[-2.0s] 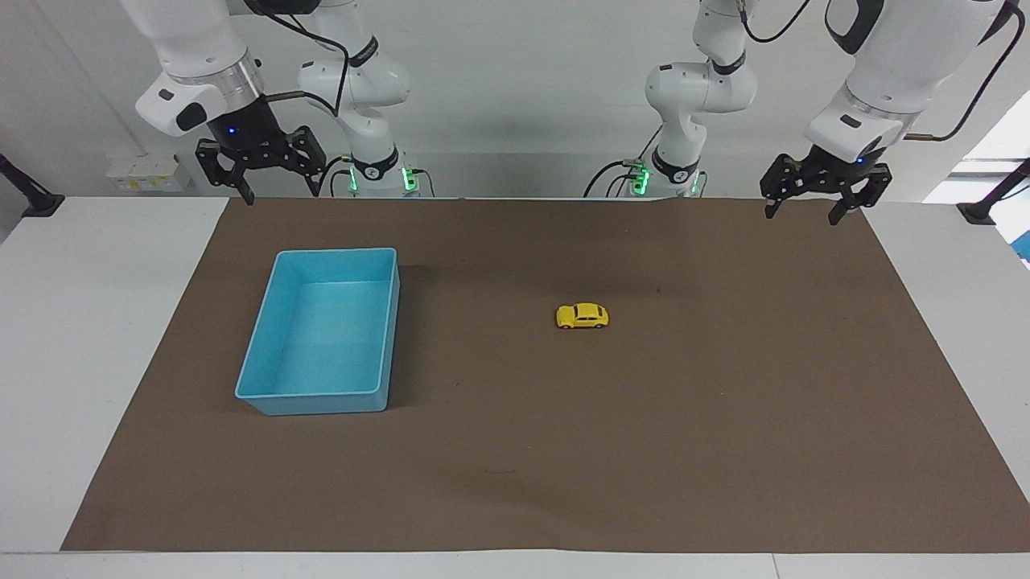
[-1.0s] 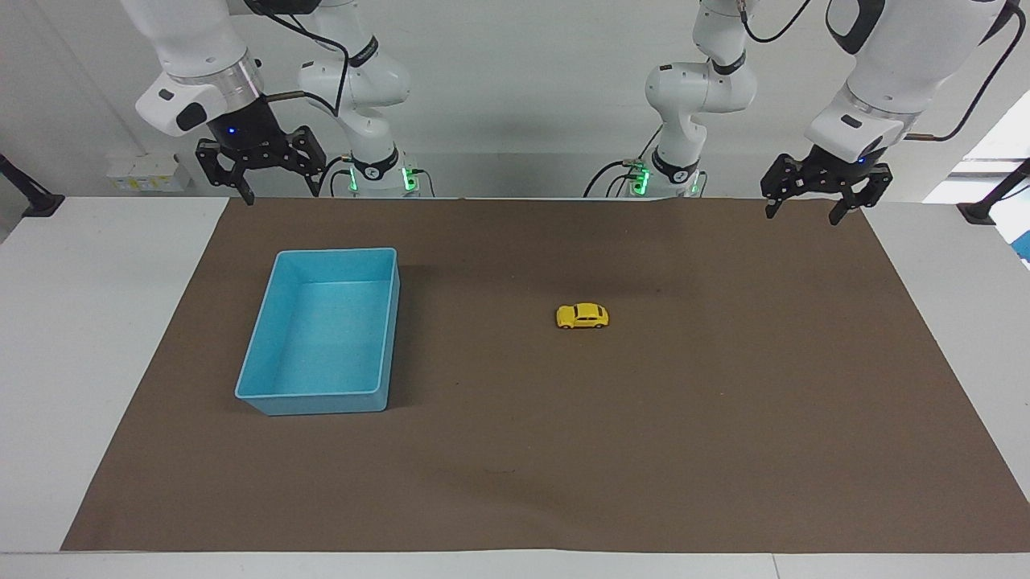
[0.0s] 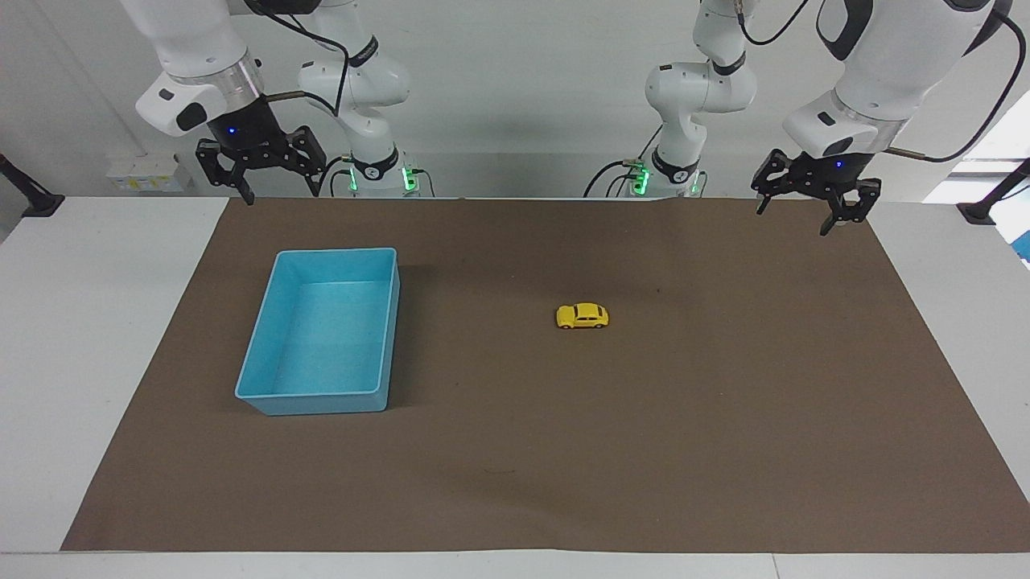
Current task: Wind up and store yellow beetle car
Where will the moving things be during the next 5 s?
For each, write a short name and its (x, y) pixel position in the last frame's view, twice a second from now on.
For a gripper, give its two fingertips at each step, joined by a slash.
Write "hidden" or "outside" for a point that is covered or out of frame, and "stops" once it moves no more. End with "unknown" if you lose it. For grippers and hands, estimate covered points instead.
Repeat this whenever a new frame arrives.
robot's left gripper: (761, 211)/(820, 229) (750, 219)/(798, 252) (730, 233)/(762, 275) (703, 254)/(720, 298) (676, 276)/(681, 318) (629, 299)/(629, 338) (597, 290)/(602, 326) (580, 282)/(588, 316) (574, 286)/(583, 319) (574, 298)/(579, 322) (574, 303)/(578, 319)

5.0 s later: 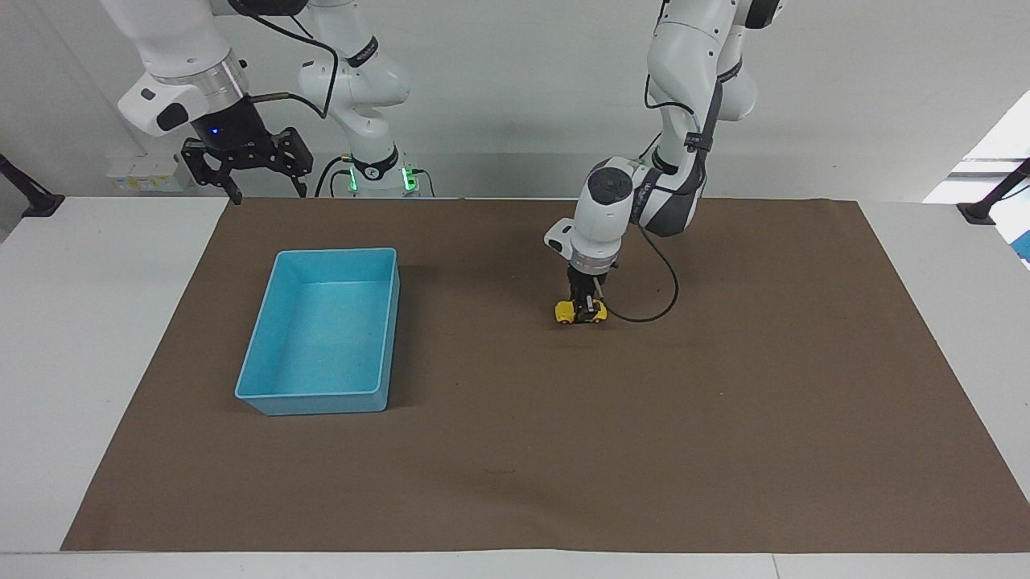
yellow beetle toy car: (581, 312) (591, 315) (621, 323) (654, 329) (672, 331) (617, 325) (471, 309) (430, 302) stops
robot's left gripper: (574, 303)/(578, 319) (587, 307)/(590, 323) (612, 313)/(615, 330) (646, 320)/(650, 337) (666, 322)/(671, 340) (678, 305)/(690, 343) (691, 290)/(730, 322) (730, 275)/(786, 292) (777, 237)/(836, 245) (780, 214)/(838, 217) (780, 211)/(838, 215)
robot's right gripper: (242, 199)/(302, 193) (242, 199)/(302, 193) (244, 200)/(304, 193) (245, 200)/(305, 193) (246, 200)/(306, 193) (246, 200)/(306, 193) (247, 200)/(307, 193) (251, 200)/(311, 192) (263, 203)/(323, 187) (291, 213)/(334, 179) (353, 242)/(374, 203)

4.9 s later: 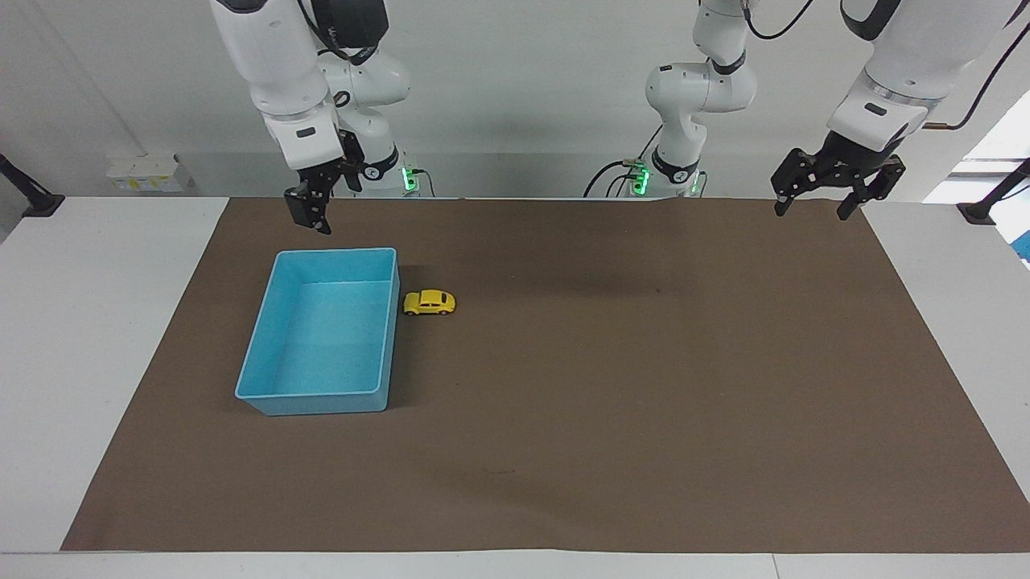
yellow beetle toy car: (430, 302) (430, 302) (430, 302) (430, 302) (430, 302) (429, 304) (428, 306) (431, 312) (417, 310) (385, 303) (346, 304)
robot's right gripper: (338, 234)/(363, 195) (394, 275)/(407, 236) (407, 293)/(416, 255) (418, 306)/(423, 270) (430, 313)/(433, 280) (430, 312)/(431, 294) (429, 312)/(430, 296) (433, 321)/(434, 305) (429, 314)/(430, 297) (382, 309)/(387, 290) (342, 310)/(346, 291)

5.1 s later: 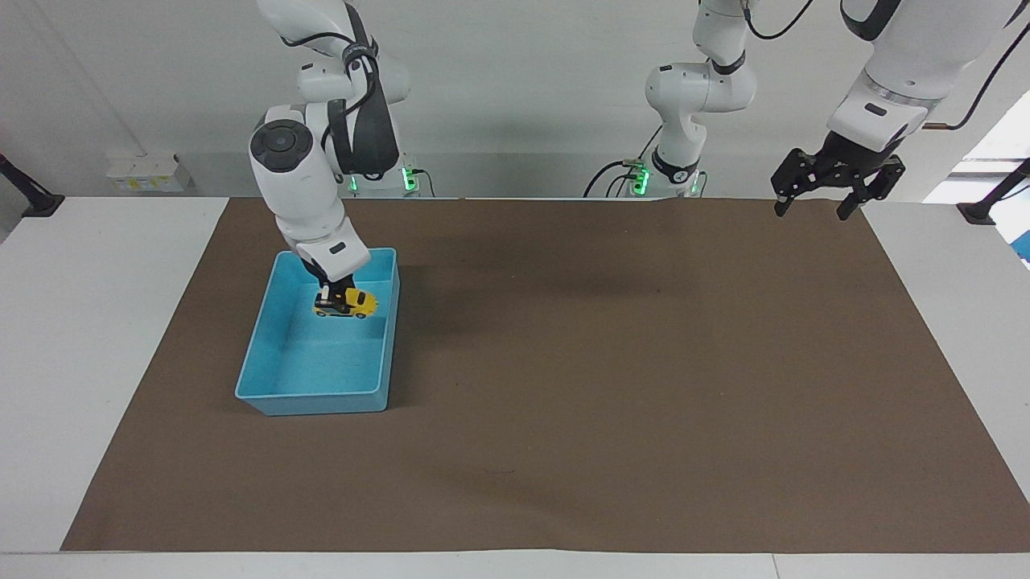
yellow beetle toy car: (346, 304) (338, 307) (333, 313) (335, 322) (338, 325) stops
robot's right gripper: (340, 310)/(344, 291) (335, 313)/(339, 295) (330, 319)/(334, 301) (334, 328)/(339, 310) (338, 332)/(342, 315) (334, 339)/(342, 302) (319, 328)/(330, 287) (299, 304)/(328, 264) (283, 266)/(335, 240) (280, 236)/(339, 223) (284, 230)/(342, 222)

